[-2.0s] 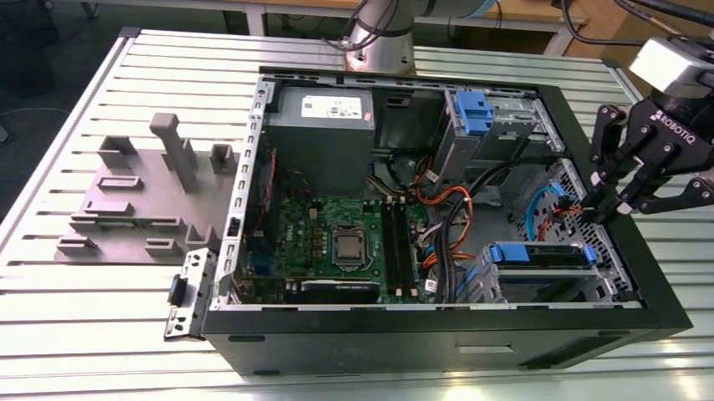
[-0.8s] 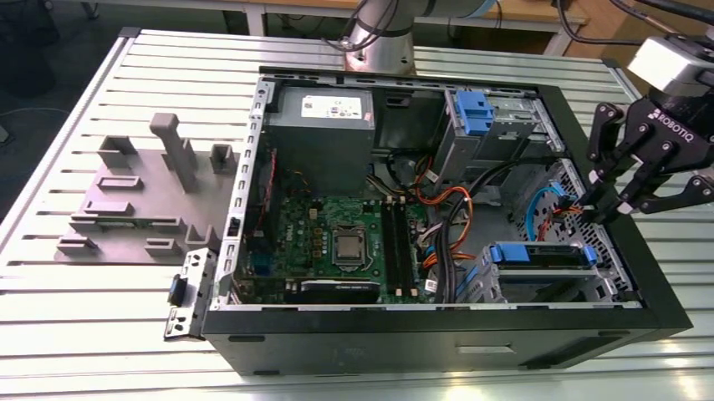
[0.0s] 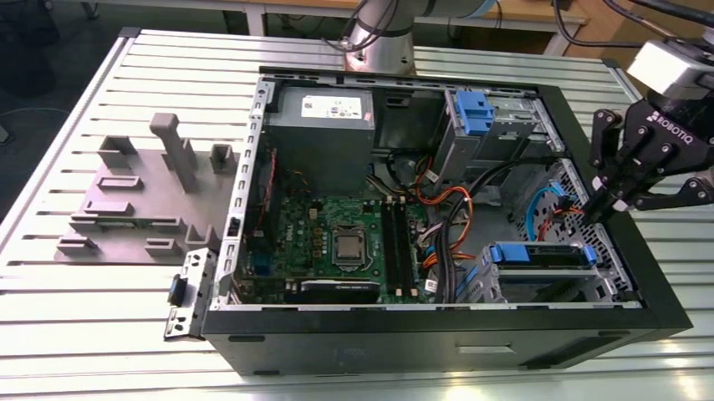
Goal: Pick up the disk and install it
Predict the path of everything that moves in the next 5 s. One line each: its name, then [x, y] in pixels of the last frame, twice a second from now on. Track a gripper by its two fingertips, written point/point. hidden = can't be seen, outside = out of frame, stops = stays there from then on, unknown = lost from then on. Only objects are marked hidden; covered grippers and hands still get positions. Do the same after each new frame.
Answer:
gripper: [592, 210]/[601, 220] [594, 212]/[599, 216] [589, 211]/[594, 216] [585, 213]/[589, 217] [583, 217]/[587, 222] [579, 218]/[584, 223] [578, 218]/[581, 222] [578, 221]/[581, 226] [579, 225]/[582, 230] stops

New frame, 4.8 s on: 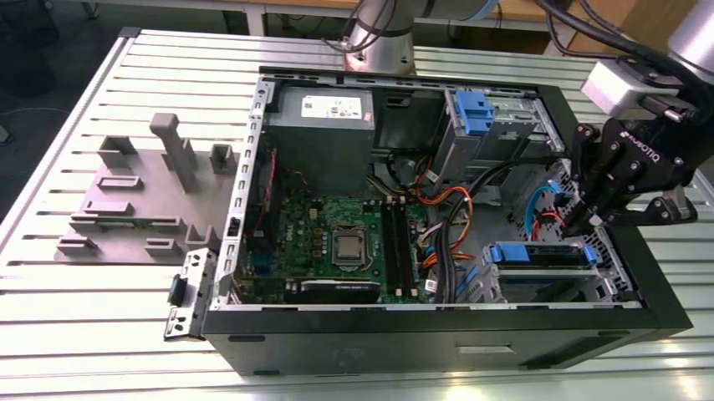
gripper: [575, 226]/[578, 231] [575, 231]/[579, 236] [573, 236]/[577, 241] [572, 236]/[576, 241] [572, 237]/[576, 242] stops

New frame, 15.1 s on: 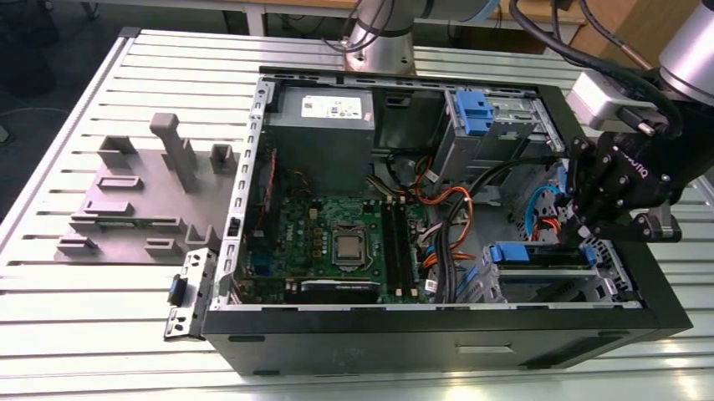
gripper: [570, 240]/[570, 241] [559, 240]/[559, 241] [560, 239]/[560, 239] [568, 231]/[568, 232] [575, 221]/[575, 222] [573, 210]/[573, 210] [570, 203]/[570, 203] [569, 201]/[569, 201] [567, 197]/[568, 199] [565, 194]/[569, 201] [561, 188]/[571, 203]

